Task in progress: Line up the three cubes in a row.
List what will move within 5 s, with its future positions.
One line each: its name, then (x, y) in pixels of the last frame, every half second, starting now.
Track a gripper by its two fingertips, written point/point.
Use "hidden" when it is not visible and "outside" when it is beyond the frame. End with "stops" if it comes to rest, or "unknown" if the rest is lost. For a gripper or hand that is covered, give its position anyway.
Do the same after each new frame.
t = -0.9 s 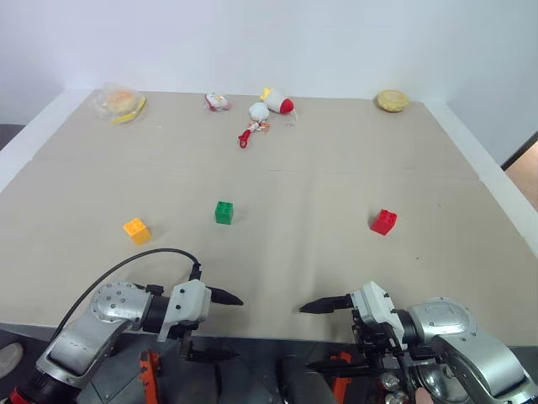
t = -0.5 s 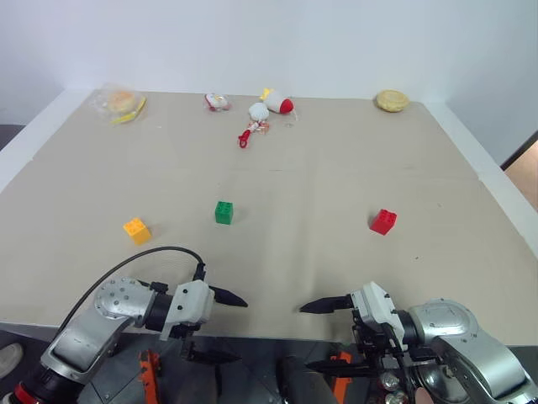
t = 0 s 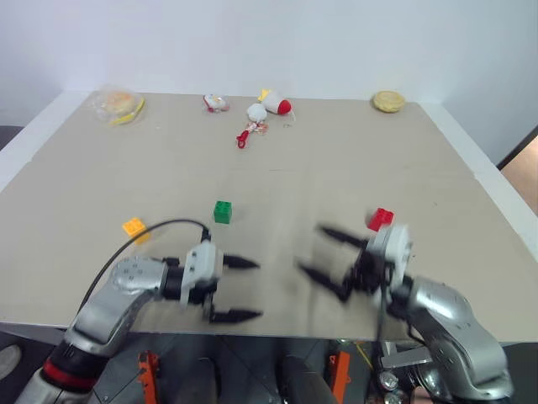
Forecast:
red toy brick: (383, 221) hidden hidden (382, 220) (340, 221) (320, 269) stops
green toy brick: (224, 212) hidden hidden (224, 212) (224, 212) (224, 212) (224, 212) (224, 212) (223, 212) (223, 211) (238, 242)
left gripper: (261, 266)/(263, 314) (286, 199)/(302, 238) (289, 198)/(305, 236) (292, 196)/(309, 234) (269, 233)/(273, 277) (259, 254)/(258, 300) (252, 246)/(256, 286) (209, 202)/(241, 210) (206, 201)/(235, 203) (212, 205)/(233, 207) (236, 234)/(248, 246)
right gripper: (317, 226)/(297, 264) (415, 205)/(368, 200) (405, 209)/(370, 206) (395, 214)/(371, 211) (332, 214)/(322, 227) (306, 261)/(308, 284) (301, 248)/(304, 284) (295, 195)/(284, 230) (292, 179)/(277, 214) (290, 177)/(275, 212) (299, 210)/(292, 249)

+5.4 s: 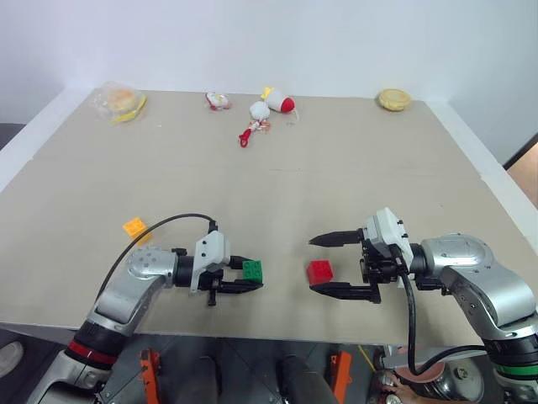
green toy brick: (252, 272) (263, 270) (266, 273) stops
yellow toy brick: (137, 231) (137, 231) (137, 231) (137, 231) (136, 230) (135, 230) (134, 231) (139, 231) (161, 242) (194, 258) (220, 272)
left gripper: (258, 263)/(264, 284) (268, 262)/(273, 284) (277, 262)/(277, 294) (261, 215)/(274, 250) (218, 207)/(236, 238) (169, 211)/(190, 236) (131, 220)/(154, 242) (140, 223)/(157, 239) (166, 234)/(177, 250) (202, 250)/(207, 271) (234, 263)/(232, 293)
right gripper: (308, 242)/(309, 287) (308, 242)/(309, 287) (308, 241)/(308, 286) (306, 227)/(304, 271) (292, 215)/(288, 259) (275, 205)/(270, 249) (261, 197)/(255, 240) (261, 202)/(256, 247) (271, 209)/(267, 255) (286, 217)/(283, 264) (299, 225)/(297, 272)

